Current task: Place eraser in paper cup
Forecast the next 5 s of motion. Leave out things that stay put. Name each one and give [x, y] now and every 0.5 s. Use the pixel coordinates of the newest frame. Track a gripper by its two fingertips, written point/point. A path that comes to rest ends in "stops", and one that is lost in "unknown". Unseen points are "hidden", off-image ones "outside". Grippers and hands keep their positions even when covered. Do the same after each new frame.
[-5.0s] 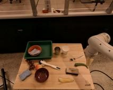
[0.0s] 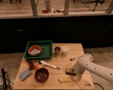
robot's right gripper: [78, 81]/[73, 68] [78, 82]/[73, 69] [78, 82]/[73, 69] [78, 82]/[73, 70] [78, 82]/[73, 70] [78, 82]/[73, 70] [78, 82]/[73, 70] [78, 83]/[73, 70] [78, 82]/[73, 70] [78, 81]/[72, 69] [75, 78]/[72, 70]

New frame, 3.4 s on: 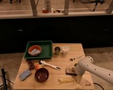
rectangular whiteboard eraser: [72, 72] [72, 72] [72, 72] [72, 72] [72, 72] [72, 71] [73, 69] [73, 67] [73, 65] [74, 63] [74, 61]
robot's right gripper: [78, 83]/[73, 70] [78, 82]/[73, 70] [78, 81]/[72, 69] [76, 79]/[72, 70] [74, 74]/[73, 72] [74, 72]/[74, 71] [75, 70]/[75, 69] [76, 68]/[76, 67] [76, 66]/[76, 65] [76, 63]/[76, 63] [77, 61]/[76, 61]

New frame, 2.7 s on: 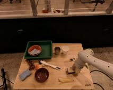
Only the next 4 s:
rectangular whiteboard eraser: [73, 70] [73, 68] [73, 66] [74, 65] [74, 63] [74, 61] [74, 59] [75, 57] [75, 55]
robot's right gripper: [75, 71]/[74, 70] [76, 69]/[75, 68] [75, 67]/[75, 66] [76, 65]/[76, 64] [76, 63]/[76, 62] [77, 60]/[76, 60] [77, 58]/[76, 58] [76, 56]/[76, 56] [76, 54]/[76, 54]

